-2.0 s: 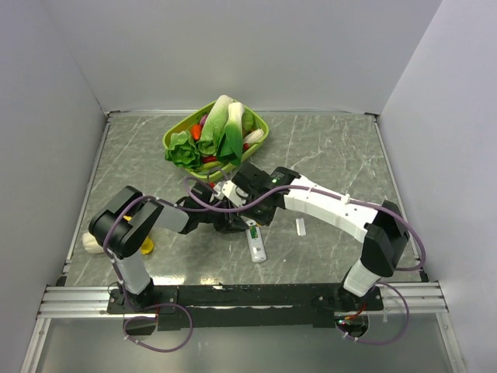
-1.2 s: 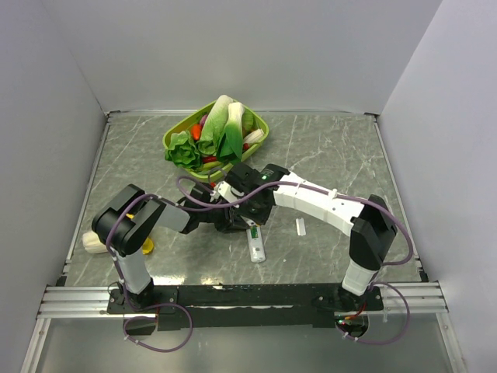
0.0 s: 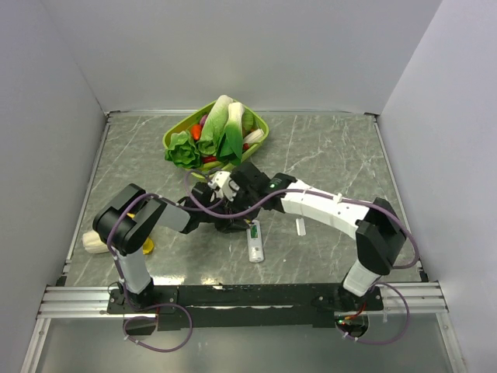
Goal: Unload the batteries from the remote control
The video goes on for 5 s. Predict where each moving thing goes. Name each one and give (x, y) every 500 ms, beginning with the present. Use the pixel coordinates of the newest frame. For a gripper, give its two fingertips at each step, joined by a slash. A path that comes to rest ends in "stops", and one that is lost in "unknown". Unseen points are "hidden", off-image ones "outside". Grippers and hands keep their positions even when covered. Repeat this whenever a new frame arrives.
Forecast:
yellow-handled screwdriver: (246, 219) (255, 219) (257, 220) (260, 222) (261, 223) (268, 227) (264, 225) (264, 224) (261, 223) stops
robot's left gripper: (246, 229)/(249, 227) (247, 228)/(250, 226) (242, 225)/(247, 223) (244, 249)/(244, 249) (249, 245)/(249, 245) (253, 244)/(253, 244) (246, 239)/(246, 239) (250, 242)/(250, 242) (245, 239)/(245, 239) (235, 245)/(249, 243) (237, 248)/(248, 247)
robot's right gripper: (242, 216)/(244, 212) (251, 216)/(253, 212) (252, 216)/(255, 214) (256, 219)/(259, 217) (256, 220)/(260, 217) (265, 224)/(269, 222) (259, 220)/(262, 218) (260, 221)/(263, 219) (255, 218)/(259, 215) stops

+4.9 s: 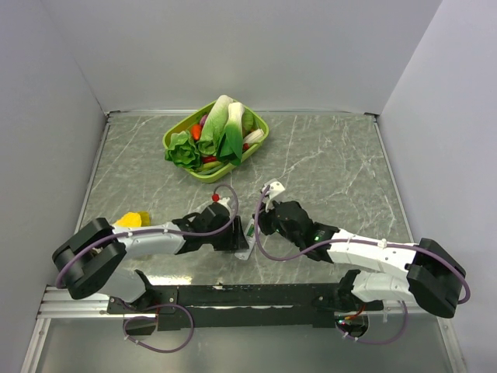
white remote control: (248, 239) (250, 240) (254, 241) stops
green battery: (250, 230) (251, 231) (253, 231) (253, 232) (254, 231) (254, 230) (251, 231) (249, 233) (244, 236) (239, 239) (238, 240)
yellow-handled screwdriver: (259, 222) (260, 222) (266, 225) (269, 230) (272, 232) (272, 232) (270, 232) (269, 232) (269, 234) (270, 235) (272, 242)
robot's left gripper: (235, 247)/(248, 246) (241, 248)/(248, 247) (245, 250)/(252, 248) (251, 252)/(257, 250) (249, 249)/(251, 249) (228, 244)/(239, 242) (237, 228)/(251, 225) (240, 230)/(249, 228) (241, 230)/(247, 229) (236, 220)/(247, 217) (240, 203)/(251, 201)
robot's right gripper: (253, 216)/(257, 214) (255, 217)/(258, 215) (261, 219)/(265, 217) (267, 224)/(271, 223) (269, 229)/(272, 228) (269, 229)/(272, 228) (266, 229)/(269, 228) (265, 230)/(269, 229) (265, 229)/(268, 227) (268, 225)/(271, 224) (268, 242)/(271, 240)

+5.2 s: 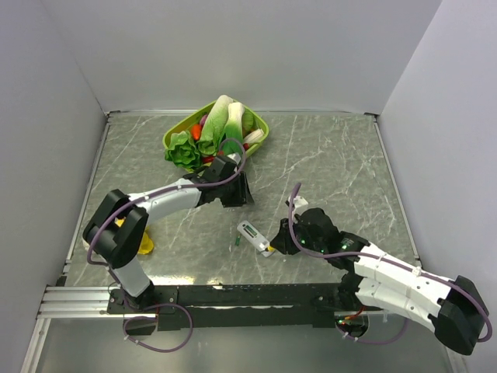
green battery: (238, 240) (228, 242) (219, 243) (210, 243) (204, 243) stops
yellow-handled screwdriver: (273, 247) (277, 235) (277, 227) (278, 224) (274, 227) (273, 227) (273, 228) (271, 228) (273, 229) (272, 227) (273, 232)
robot's left gripper: (243, 205)/(253, 203) (241, 212)/(250, 211) (238, 224)/(247, 222) (243, 215)/(253, 213) (245, 216)/(254, 214) (250, 218)/(258, 216) (253, 218)/(259, 217) (254, 219)/(259, 218) (243, 223)/(251, 221) (243, 232)/(243, 232) (247, 235)/(247, 235)
robot's right gripper: (271, 243)/(275, 242) (276, 230)/(280, 229) (274, 219)/(278, 218) (277, 218)/(281, 217) (269, 222)/(273, 220) (270, 223)/(273, 222) (270, 224)/(273, 222) (267, 225)/(271, 222) (270, 225)/(273, 223) (269, 223)/(272, 221) (267, 230)/(270, 227)

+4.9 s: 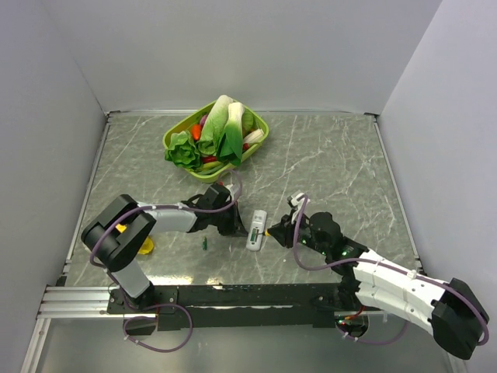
white remote control: (256, 230) (257, 230) (257, 230) (257, 230) (257, 231) (257, 231) (257, 231) (257, 231) (257, 231) (258, 234) (256, 246)
robot's left gripper: (247, 234)/(247, 234) (247, 235)/(247, 235) (249, 221)/(254, 220) (251, 224)/(254, 223) (251, 224)/(254, 223) (250, 224)/(253, 223) (247, 230)/(250, 229) (248, 230)/(250, 229) (248, 230)/(250, 230) (249, 230)/(251, 230) (254, 236)/(255, 236)

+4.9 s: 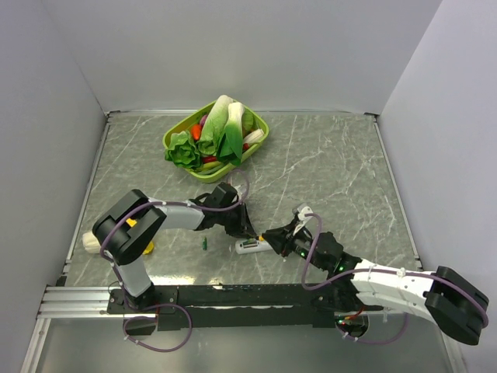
green battery: (250, 244) (250, 244) (250, 245) (250, 246) (249, 247) (248, 248) (247, 250) (248, 246) (248, 243) (247, 233) (246, 211)
yellow-handled screwdriver: (266, 237) (270, 238) (272, 241) (271, 243) (268, 245) (265, 246) (263, 247) (264, 244) (264, 242) (264, 238) (266, 231)
robot's left gripper: (254, 236)/(256, 236) (250, 223)/(253, 223) (241, 233)/(244, 233) (245, 237)/(247, 236) (248, 237)/(250, 237) (248, 238)/(250, 237) (249, 236)/(251, 235) (246, 234)/(247, 234) (244, 234)/(244, 234) (237, 227)/(241, 226) (238, 222)/(242, 221)
robot's right gripper: (262, 234)/(265, 231) (267, 235)/(270, 233) (269, 237)/(272, 235) (268, 239)/(271, 237) (263, 241)/(266, 238) (260, 242)/(263, 240) (259, 244)/(261, 241) (259, 242)/(262, 239) (261, 238)/(264, 235) (259, 235)/(262, 232) (260, 229)/(263, 226)

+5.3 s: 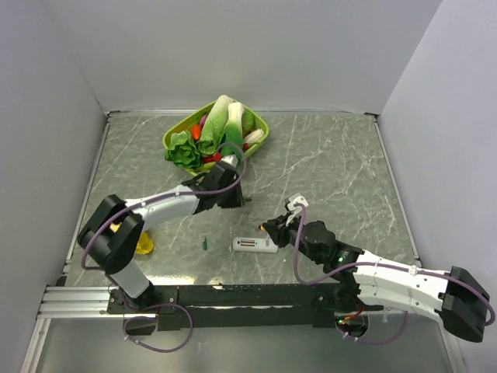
green battery: (245, 200) hidden hidden hidden (243, 164) stops
yellow-handled screwdriver: (267, 228) (274, 223) (276, 224) (279, 217) (282, 210) (277, 214) (273, 230) stops
green and white bok choy: (231, 134) (231, 133) (234, 133) (269, 133) (302, 133) (310, 129) (307, 131) (306, 131) (304, 132) stops
robot's left gripper: (239, 203)/(244, 203) (250, 184)/(255, 185) (252, 178)/(258, 179) (215, 197)/(239, 198) (205, 201)/(229, 200) (203, 202)/(226, 201) (203, 203)/(227, 201) (205, 204)/(229, 202) (220, 204)/(241, 205) stops
robot's right gripper: (263, 223)/(267, 221) (274, 218)/(278, 215) (275, 221)/(279, 218) (281, 208)/(286, 207) (279, 204)/(283, 204) (276, 203)/(279, 203) (277, 219)/(287, 221) (277, 212)/(295, 213) (287, 211)/(308, 206) (285, 216)/(306, 210) (286, 216)/(306, 211)

